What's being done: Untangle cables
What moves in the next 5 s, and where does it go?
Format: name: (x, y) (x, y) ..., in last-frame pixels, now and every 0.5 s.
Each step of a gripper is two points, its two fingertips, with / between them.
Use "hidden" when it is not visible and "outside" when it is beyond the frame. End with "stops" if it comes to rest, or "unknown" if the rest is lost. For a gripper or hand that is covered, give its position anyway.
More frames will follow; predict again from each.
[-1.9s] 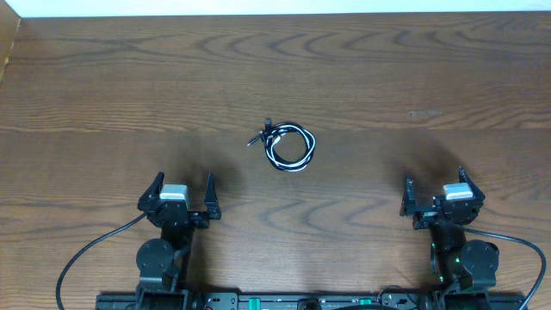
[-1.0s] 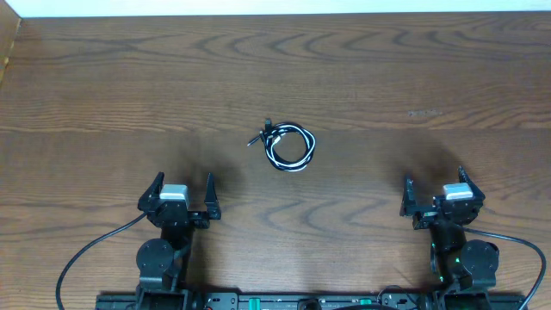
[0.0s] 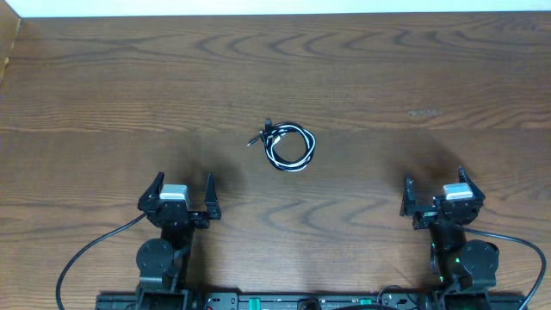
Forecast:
robot's left gripper: (164, 174)/(210, 176) (164, 174)/(210, 176) (164, 175)/(209, 175) (166, 187)/(210, 185) (168, 183)/(211, 181) (179, 187)/(222, 185) (181, 173)/(224, 171) (197, 123)/(237, 121) (177, 145)/(217, 129) (228, 132)/(263, 121) (257, 155)/(283, 151)
robot's right gripper: (406, 176)/(455, 171) (406, 176)/(455, 171) (406, 176)/(455, 171) (405, 178)/(452, 175) (407, 170)/(454, 168) (403, 161)/(450, 158) (404, 149)/(451, 145) (396, 150)/(441, 145) stops

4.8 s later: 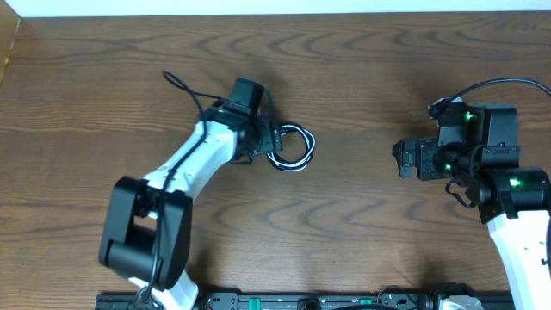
black cable: (286, 145) (291, 151) (299, 160) (309, 172) (316, 179) (319, 179) (323, 181) (319, 180) (313, 183) stops
white cable: (290, 147) (296, 154) (303, 164) (311, 176) (317, 183) (320, 184) (324, 185) (320, 184) (313, 186) stops
robot's left gripper: (248, 149)/(278, 143) (268, 159)/(285, 158) (281, 173)/(283, 173) (297, 180)/(298, 180) (304, 170)/(305, 171) (311, 170)/(312, 170) (316, 171)/(317, 171) (304, 164)/(305, 163) (261, 175)/(282, 172) (281, 171)/(304, 172) (284, 165)/(286, 166)
robot's right gripper: (394, 149)/(439, 145) (394, 149)/(439, 145) (388, 148)/(430, 144) (365, 158)/(398, 153) (342, 177)/(368, 173) (325, 179)/(343, 176) (326, 179)/(341, 178) (333, 187)/(338, 187) stops

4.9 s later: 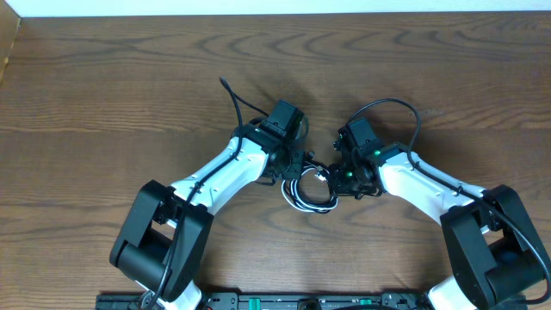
black cable: (310, 184) (309, 188) (312, 188) (326, 179) (330, 179) (329, 178) (324, 174) (313, 170) (284, 167) (301, 185) (331, 189)
white cable: (310, 188) (310, 192) (313, 192) (325, 184) (329, 185) (329, 185) (325, 182) (314, 179) (303, 181) (320, 183) (353, 186)
robot's left gripper: (290, 169)/(294, 170) (268, 165)/(271, 164) (268, 178)/(272, 178) (272, 174)/(274, 174) (288, 167)/(304, 168) (297, 178)/(307, 180) (295, 160)/(296, 161) (285, 154)/(286, 154) (156, 123)/(157, 122) (168, 130)/(171, 127) (259, 151)/(273, 147)
robot's right gripper: (334, 188)/(334, 188) (331, 189)/(331, 189) (332, 168)/(332, 168) (352, 166)/(352, 166) (357, 173)/(373, 172) (350, 181)/(366, 179) (351, 176)/(358, 177) (330, 186)/(330, 186) (325, 189)/(325, 189) (338, 194)/(338, 194) (376, 180)/(376, 180)

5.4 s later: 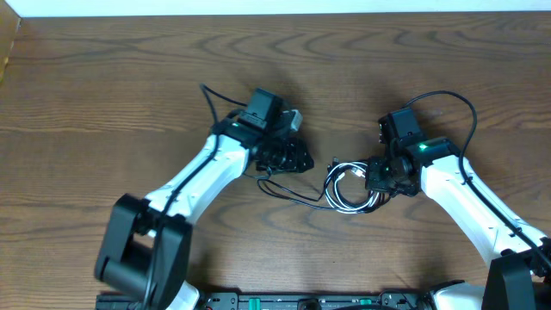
black cable: (331, 189) (331, 189) (337, 193) (315, 169) (299, 153) (297, 164) (297, 162) (297, 162) (312, 170) stops
white cable: (353, 186) (353, 186) (357, 191) (321, 163) (299, 146) (298, 155) (299, 154) (298, 155) (314, 165) (313, 169) (314, 171)
robot's left gripper: (298, 164)/(313, 164) (318, 177)/(334, 179) (336, 183)/(337, 183) (277, 135)/(278, 135) (298, 136)/(299, 136) (310, 134)/(311, 135) (279, 134)/(287, 133) (276, 155)/(286, 153) (296, 165)/(298, 165) (311, 147)/(312, 147) (314, 145)/(315, 145)
robot's right gripper: (376, 183)/(376, 183) (376, 183)/(376, 183) (376, 185)/(376, 185) (399, 187)/(401, 187) (337, 160)/(358, 159) (322, 146)/(337, 143) (344, 166)/(361, 166) (345, 167)/(362, 167) (346, 168)/(363, 168) (343, 166)/(364, 166) (340, 160)/(361, 160)

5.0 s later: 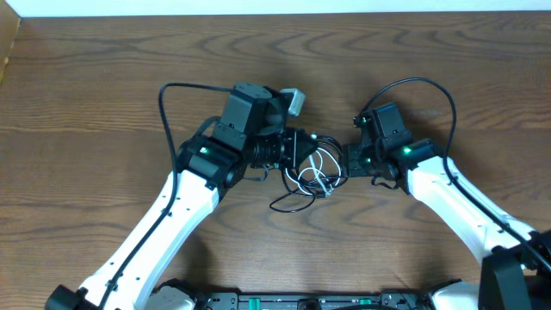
black cable: (311, 174) (312, 162) (314, 150) (315, 143) (313, 158) (312, 170) (308, 170) (303, 169) (286, 163) (298, 168) (288, 166)
white cable: (314, 171) (313, 163) (312, 156) (311, 151) (310, 159) (309, 165) (308, 165) (303, 160) (287, 146) (300, 163) (331, 168)
robot's left gripper: (314, 145)/(315, 145) (285, 168)/(300, 169) (277, 166)/(293, 167) (276, 157)/(294, 157) (288, 131)/(312, 129) (307, 146)/(325, 132) (309, 138)/(322, 126) (305, 125)/(306, 124) (282, 122)/(284, 122) (304, 109)/(306, 109) (193, 76)/(194, 75)
robot's right gripper: (340, 160)/(361, 160) (326, 157)/(344, 156) (339, 165)/(339, 165) (337, 134)/(337, 134) (321, 148)/(321, 148) (317, 152)/(317, 152) (315, 153)/(315, 153) (319, 160)/(327, 158) (327, 147)/(342, 145) (305, 153)/(315, 152) (344, 170)/(344, 170)

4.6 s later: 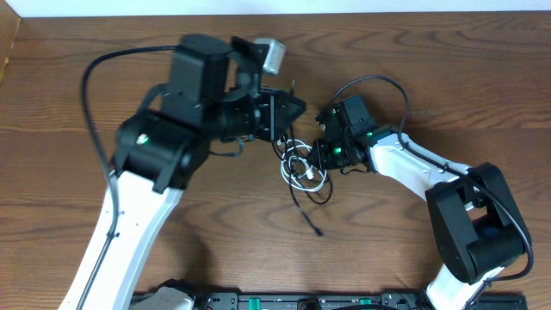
black cable: (300, 170) (285, 166) (269, 162) (254, 163) (246, 185) (254, 189) (257, 185) (257, 185) (257, 185) (257, 187) (257, 192)
white cable: (302, 166) (338, 168) (374, 170) (402, 173) (392, 181) (367, 184) stops
robot's left gripper: (302, 105)/(303, 105) (171, 75)/(172, 74) (95, 82)/(96, 81) (89, 87)/(90, 86) (172, 101)/(173, 101) (191, 126)/(218, 116) (192, 148)/(220, 139) (213, 182)/(243, 179) (234, 235)/(260, 221) (250, 230)/(270, 213) (247, 246)/(265, 230)
robot's right gripper: (309, 160)/(312, 160) (355, 168)/(355, 168) (430, 167)/(430, 167) (510, 180)/(510, 180) (473, 148)/(475, 150) (396, 148)/(421, 157) (416, 171)/(458, 187) (368, 148)/(406, 153) (346, 156)/(382, 154) stops

